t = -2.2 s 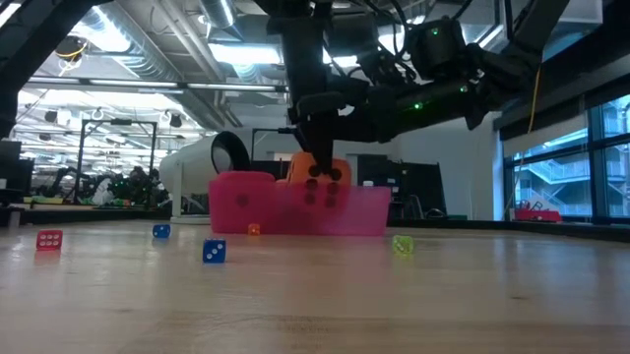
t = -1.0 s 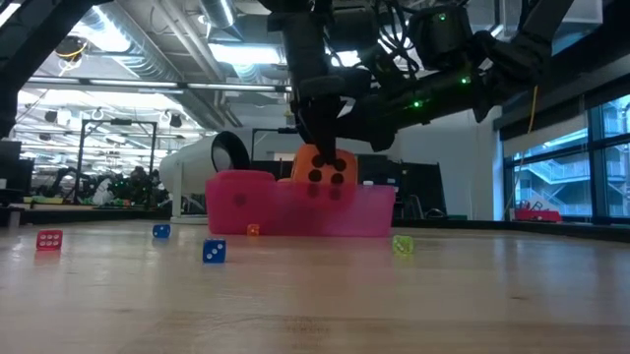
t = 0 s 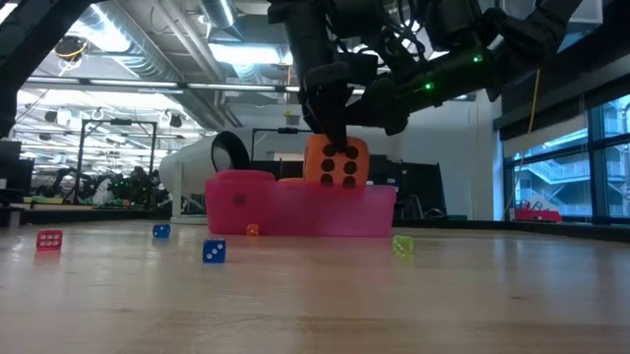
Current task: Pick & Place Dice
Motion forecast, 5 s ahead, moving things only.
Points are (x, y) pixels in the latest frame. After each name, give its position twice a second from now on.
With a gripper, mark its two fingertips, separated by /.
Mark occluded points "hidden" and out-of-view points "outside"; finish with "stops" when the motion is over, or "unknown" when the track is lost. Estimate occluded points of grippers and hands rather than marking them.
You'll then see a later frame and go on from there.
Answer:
large orange die: (336, 164) (336, 167) (336, 169) (335, 172) (324, 173) (309, 167) (306, 153) (303, 148) (301, 124) (263, 56) (284, 114)
robot's left gripper: (316, 181)/(320, 181) (329, 171)/(334, 170) (335, 163)/(341, 161) (334, 165)/(342, 163) (318, 168)/(324, 169) (308, 160)/(314, 159) (307, 146)/(313, 142) (302, 140)/(307, 136) (308, 131)/(314, 125) (265, 47)/(266, 28) (288, 106)/(290, 90)
robot's right gripper: (329, 117)/(329, 117) (329, 115)/(329, 115) (328, 117)/(330, 116) (331, 117)/(341, 112) (330, 125)/(342, 117) (337, 134)/(346, 125) (343, 143)/(349, 134) (356, 130)/(358, 127) (362, 137)/(362, 137) (359, 133)/(360, 133) (339, 109)/(340, 109)

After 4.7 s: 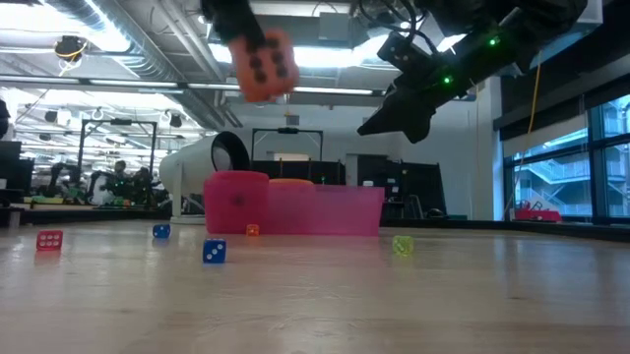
large orange die: (264, 65) (297, 147) (300, 151) (303, 156) (306, 160) (293, 168) (302, 172) (299, 173) (298, 176) (299, 189) (299, 205)
robot's left gripper: (266, 65)/(266, 48) (297, 137)/(298, 127) (305, 124)/(311, 120) (303, 151)/(311, 151) (304, 147)/(312, 147) (299, 152)/(307, 152) (305, 155)/(315, 156) (303, 157)/(312, 157) (302, 155)/(311, 159) (292, 151)/(310, 156) (281, 136)/(299, 147)
robot's right gripper: (359, 133)/(359, 132) (335, 102)/(335, 102) (333, 103)/(333, 103) (325, 107)/(325, 107) (314, 122)/(314, 122) (312, 143)/(312, 143) (304, 135)/(304, 135) (297, 147)/(297, 147) stops

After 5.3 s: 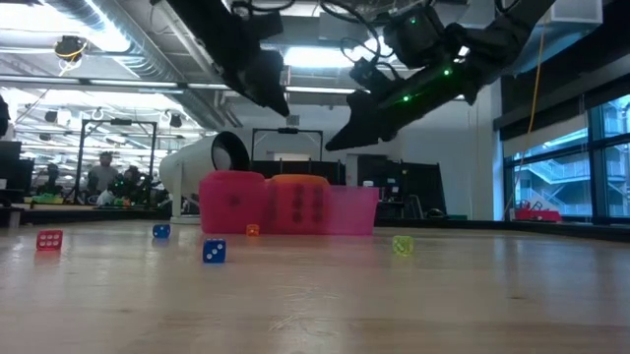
large orange die: (299, 205) (299, 205) (297, 204) (288, 204) (283, 204) (279, 204) stops
translucent pink box: (288, 208) (288, 208) (287, 208) (280, 208) (276, 208) (273, 208) stops
large pink die: (234, 202) (234, 202) (233, 202) (225, 202) (221, 201) (217, 201) stops
robot's left gripper: (270, 107)/(290, 114) (266, 103)/(291, 106) (266, 103)/(290, 107) (266, 103)/(290, 107) (263, 105)/(287, 110) (264, 105)/(288, 109) (267, 105)/(286, 111) (215, 77)/(235, 82) (218, 118)/(214, 119) (251, 94)/(242, 69) (256, 101)/(253, 94)
robot's right gripper: (326, 149)/(326, 149) (331, 173)/(331, 173) (339, 185)/(339, 185) (310, 186)/(310, 186) (314, 192)/(314, 192) (307, 185)/(308, 185) (317, 174)/(317, 174) (386, 119)/(386, 119) (458, 130)/(458, 130) (458, 146)/(458, 146) (466, 143)/(462, 147)

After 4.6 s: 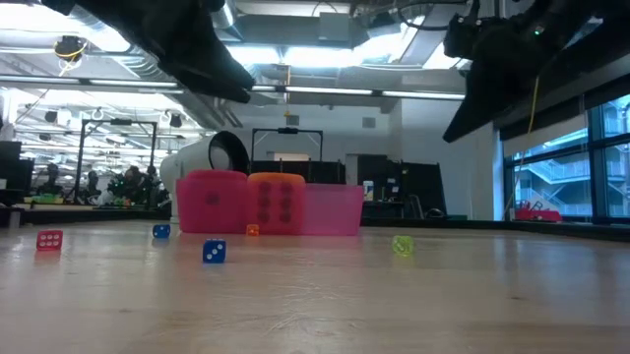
robot's left gripper: (250, 96)/(250, 76) (256, 107)/(253, 100) (271, 124)/(264, 124) (301, 80)/(302, 80) (304, 73)/(306, 73) (307, 68)/(309, 67) (308, 68)/(309, 67) (307, 68)/(309, 67) (307, 68)/(309, 67) (307, 68)/(309, 67) (303, 82)/(303, 82)
robot's right gripper: (448, 141)/(448, 141) (492, 145)/(484, 153) outside outside outside outside outside outside outside (526, 201)/(527, 204) (361, 157)/(364, 156)

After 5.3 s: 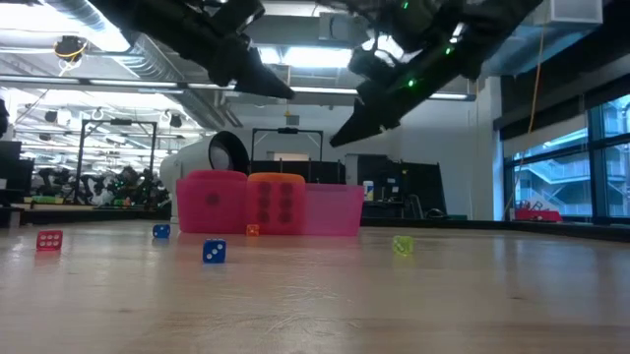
robot's left gripper: (295, 92)/(296, 93) (276, 72)/(277, 75) (275, 74)/(276, 77) (273, 79)/(273, 81) (273, 78)/(274, 80) stops
robot's right gripper: (332, 145)/(334, 145) (323, 178)/(326, 174) (321, 154)/(325, 153) (336, 152)/(342, 152) (380, 177)/(387, 183) (397, 240)/(402, 236) (397, 255)/(402, 250) (394, 254)/(399, 250) (394, 254)/(398, 250) (393, 253)/(396, 250) (378, 241)/(382, 239)

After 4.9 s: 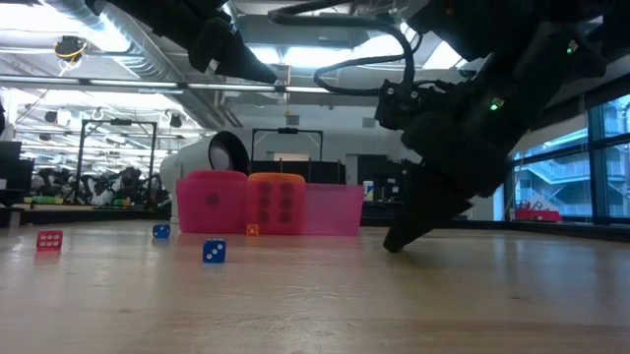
robot's left gripper: (275, 75)/(276, 77) (275, 75)/(276, 77) (275, 75)/(276, 77) (275, 75)/(276, 77) (275, 75)/(276, 77) (274, 76)/(275, 77) (237, 96)/(236, 96) (169, 132)/(168, 131) (147, 167)/(148, 164) (160, 182)/(158, 182) (159, 234)/(157, 241)
robot's right gripper: (387, 249)/(390, 247) (309, 167)/(312, 164) (311, 166)/(315, 163) (312, 179)/(319, 176) (311, 185)/(323, 180) (352, 127)/(359, 124) (400, 105)/(396, 105) (400, 76)/(394, 78) (395, 63)/(390, 64) (393, 58)/(388, 57) (393, 58)/(388, 57)

